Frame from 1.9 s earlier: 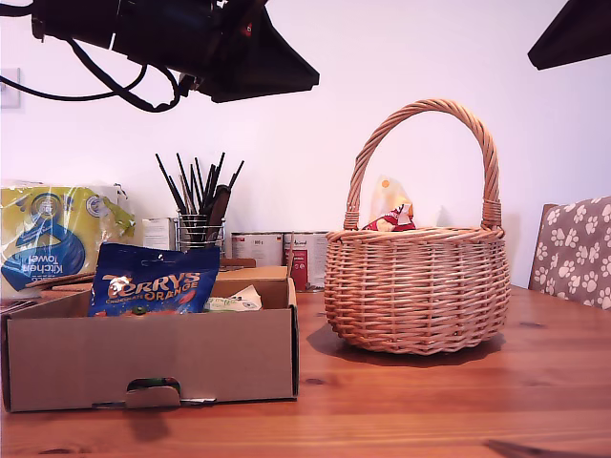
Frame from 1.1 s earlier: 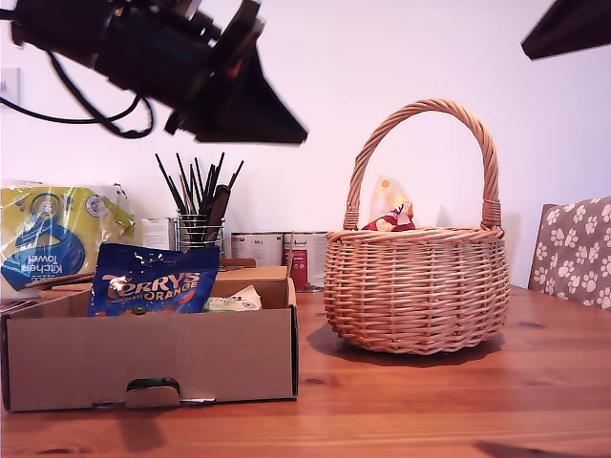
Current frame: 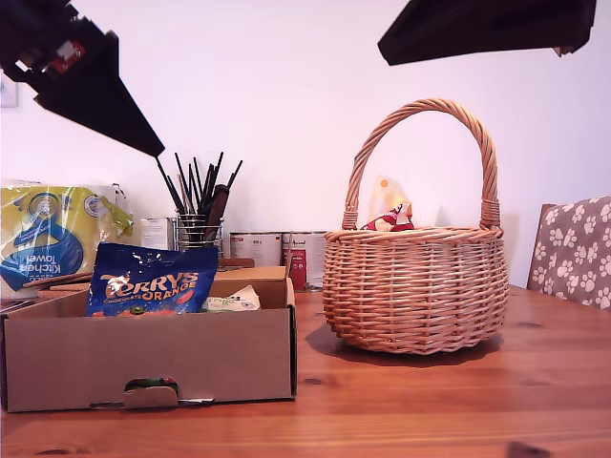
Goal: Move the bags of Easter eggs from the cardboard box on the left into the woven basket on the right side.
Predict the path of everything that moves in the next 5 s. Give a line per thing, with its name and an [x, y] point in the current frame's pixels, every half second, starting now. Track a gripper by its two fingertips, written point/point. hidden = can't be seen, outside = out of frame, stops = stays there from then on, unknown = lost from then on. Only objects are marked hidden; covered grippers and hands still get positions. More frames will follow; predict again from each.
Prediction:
blue Terry's chocolate orange bag: [151, 303] [151, 303] [153, 301] [156, 298] [158, 231] [223, 121] [313, 86] [371, 114] [400, 141] [422, 171] [443, 202]
green and red egg bag: [148, 353] [148, 353] [148, 352] [149, 351] [146, 274] [229, 166] [335, 139] [394, 167] [420, 186] hidden hidden
robot's left gripper: [140, 142]/[159, 148] [163, 189]/[181, 198] [152, 297]/[164, 300] [153, 343]/[166, 340] [154, 325]/[157, 324] [226, 130]/[230, 125] [362, 142]/[368, 139] [389, 160]/[396, 158] [429, 165]/[437, 164] [416, 186]/[459, 187] [366, 122]/[390, 115]
robot's right gripper: [370, 57]/[371, 57] [364, 42]/[364, 42] [366, 45]/[366, 46] [366, 44]/[366, 45] [366, 44]/[366, 45] [366, 45]/[367, 46] [398, 56]/[398, 56] [545, 61]/[545, 61] outside outside outside

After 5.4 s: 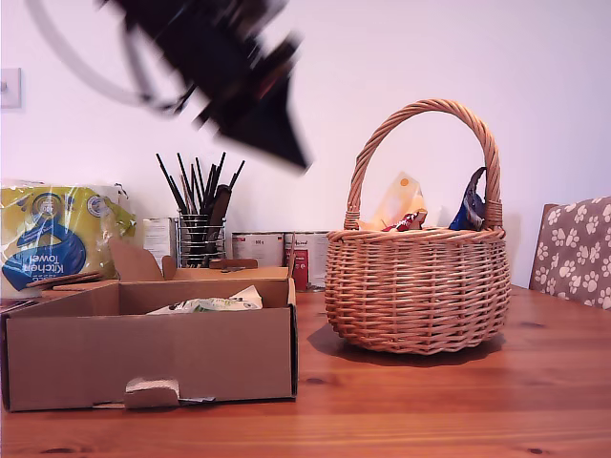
white truffle egg bag: [203, 325] [203, 325] [203, 325] [203, 325] [202, 333] [256, 268] [324, 185] [383, 128] [405, 177] [424, 217] [425, 224]
robot's left gripper: [308, 166]/[309, 166] [210, 181]/[210, 181] [193, 183]/[227, 176] [203, 290]/[237, 298] [210, 331]/[239, 342] [221, 308]/[224, 309] [268, 159]/[270, 158] [388, 107]/[391, 106] [424, 138]/[427, 138] [430, 216]/[433, 216] [409, 218]/[439, 217]

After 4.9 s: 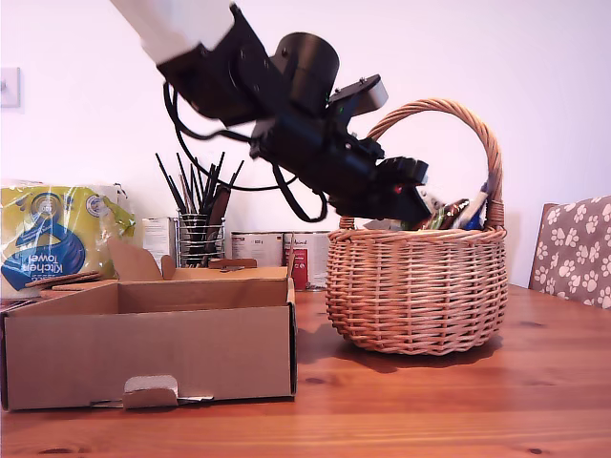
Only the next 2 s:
robot's left gripper: [419, 220]/[437, 221] [387, 116]/[408, 108] [345, 96]/[345, 96] [168, 40]/[168, 39] outside
robot's right gripper: outside outside outside [502, 5]/[503, 5] outside

